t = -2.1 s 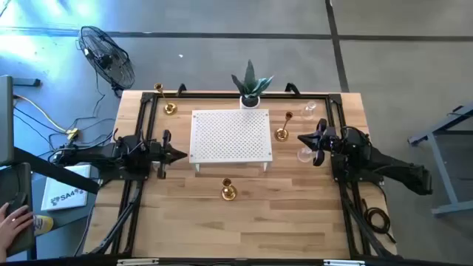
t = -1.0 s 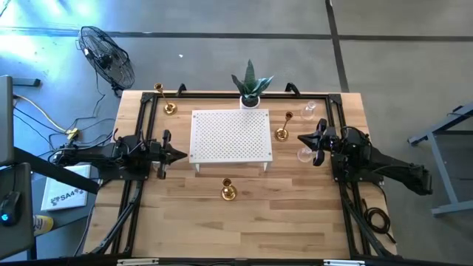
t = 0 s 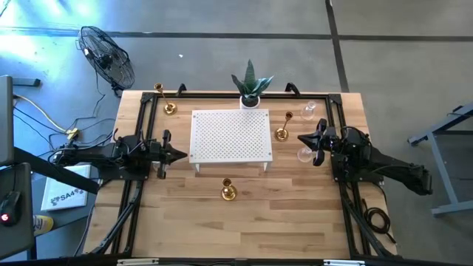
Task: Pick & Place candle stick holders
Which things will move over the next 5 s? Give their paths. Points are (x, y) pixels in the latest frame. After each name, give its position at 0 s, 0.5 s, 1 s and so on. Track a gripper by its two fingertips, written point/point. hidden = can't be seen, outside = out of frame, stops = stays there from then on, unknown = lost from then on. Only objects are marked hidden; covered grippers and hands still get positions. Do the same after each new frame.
robot's left gripper: (188, 157)/(188, 157) (188, 157)/(188, 157) (188, 157)/(188, 157) (188, 157)/(188, 157) (188, 157)/(188, 157) (188, 157)/(188, 157) (188, 157)/(188, 157) (188, 157)/(188, 157) (188, 152)/(188, 152) (187, 152)/(187, 152) (186, 140)/(186, 140)
robot's right gripper: (298, 137)/(298, 137) (298, 137)/(298, 137) (298, 137)/(298, 137) (298, 137)/(298, 137) (298, 137)/(298, 137) (298, 137)/(298, 137) (298, 137)/(298, 137) (298, 136)/(298, 136) (298, 136)/(298, 136) (298, 135)/(301, 126) (313, 112)/(324, 108)

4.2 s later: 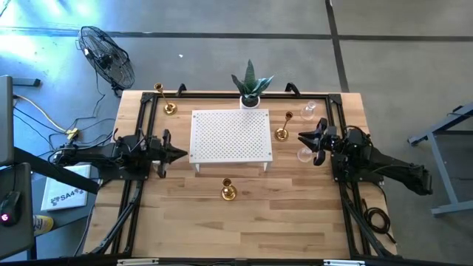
robot's left gripper: (187, 154)/(187, 154) (187, 148)/(187, 148) (185, 139)/(185, 139) (186, 145)/(186, 145) stops
robot's right gripper: (298, 138)/(298, 134) (302, 125)/(309, 116) (313, 111)/(324, 108) (308, 112)/(320, 108) (312, 118)/(323, 115) (310, 120)/(321, 115) (305, 117)/(316, 113) (306, 110)/(318, 107) stops

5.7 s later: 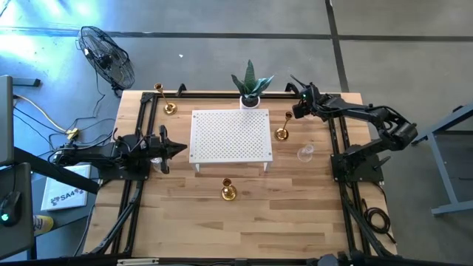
clear glass candle holder: (308, 111) (308, 111) (309, 111) (310, 109) hidden (319, 98) (296, 101) (270, 113) (257, 117) stops
robot's right gripper: (308, 106)/(313, 105) (308, 107)/(313, 105) (308, 107)/(314, 105) (309, 105)/(315, 103) (314, 98)/(320, 96) (318, 92)/(323, 89) (296, 96)/(300, 92) (263, 112)/(266, 106) (253, 115)/(256, 110) (248, 116)/(251, 111) (252, 117)/(255, 112)

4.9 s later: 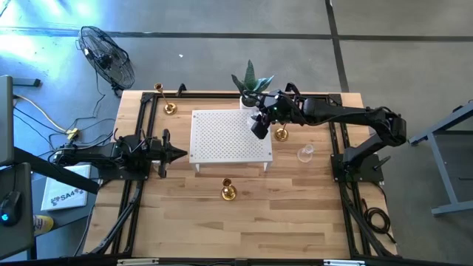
robot's left gripper: (187, 154)/(187, 154) (187, 154)/(187, 154) (187, 154)/(187, 154) (187, 154)/(187, 154) (187, 154)/(187, 154) (187, 153)/(187, 153) (183, 149)/(183, 152) (159, 113)/(161, 121) (144, 93)/(150, 98) (148, 95)/(155, 99) (166, 106)/(172, 112)
robot's right gripper: (252, 117)/(255, 112) (254, 116)/(257, 111) (254, 117)/(257, 111) (253, 117)/(258, 109) (251, 116)/(257, 106) (255, 111)/(262, 101) (263, 123)/(266, 110) (274, 166)/(269, 152) (278, 172)/(274, 157) stops

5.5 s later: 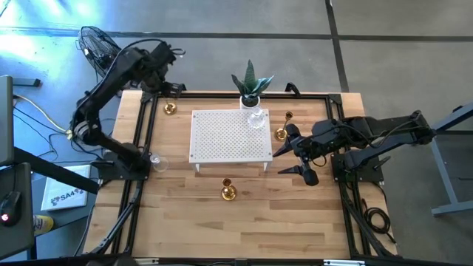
tall brass candlestick holder: (166, 100) (166, 100) (166, 100) (166, 100) (166, 100) (166, 100) (165, 100) (164, 98) (170, 91) (169, 95) (167, 113)
robot's left gripper: (158, 93)/(166, 95) (160, 86)/(167, 89) (158, 84)/(165, 86) (159, 84)/(166, 86) (159, 88)/(166, 90) (160, 91)/(167, 94) (162, 92)/(162, 93) (159, 93)/(159, 93) (159, 86)/(160, 86) (152, 94)/(153, 95) (144, 112)/(144, 113)
robot's right gripper: (278, 173)/(273, 158) (278, 173)/(273, 158) (277, 171)/(273, 155) (277, 170)/(272, 155) (277, 170)/(272, 155) (278, 171)/(273, 156) (278, 171)/(274, 156) (276, 176)/(272, 162) (282, 192)/(276, 178) (287, 201)/(280, 186) (282, 203)/(277, 187)

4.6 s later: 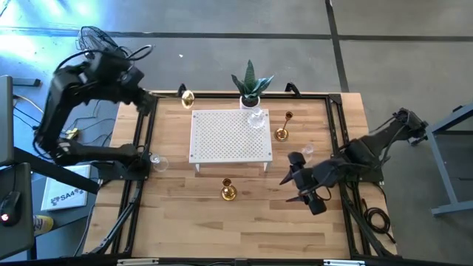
tall brass candlestick holder: (169, 96) (167, 116) (188, 124) (215, 128) (232, 142) (237, 150) (238, 149) (239, 148) (242, 149) (239, 163) (250, 188)
robot's left gripper: (151, 97)/(152, 97) (143, 114)/(144, 115) (163, 118)/(163, 118) (192, 121)/(192, 122) (210, 133)/(210, 133) (215, 141)/(214, 142) (214, 140)/(214, 141) (213, 142)/(213, 148) (215, 147)/(212, 156) (209, 131)/(209, 140) (185, 138)/(186, 146)
robot's right gripper: (287, 201)/(281, 186) (280, 204)/(275, 189) (252, 195)/(249, 176) (240, 167)/(240, 148) (231, 149)/(234, 134) (227, 149)/(230, 135) (229, 149)/(230, 144) (230, 145)/(230, 144) (231, 149)/(231, 149) (234, 162)/(234, 162) (243, 191)/(243, 191)

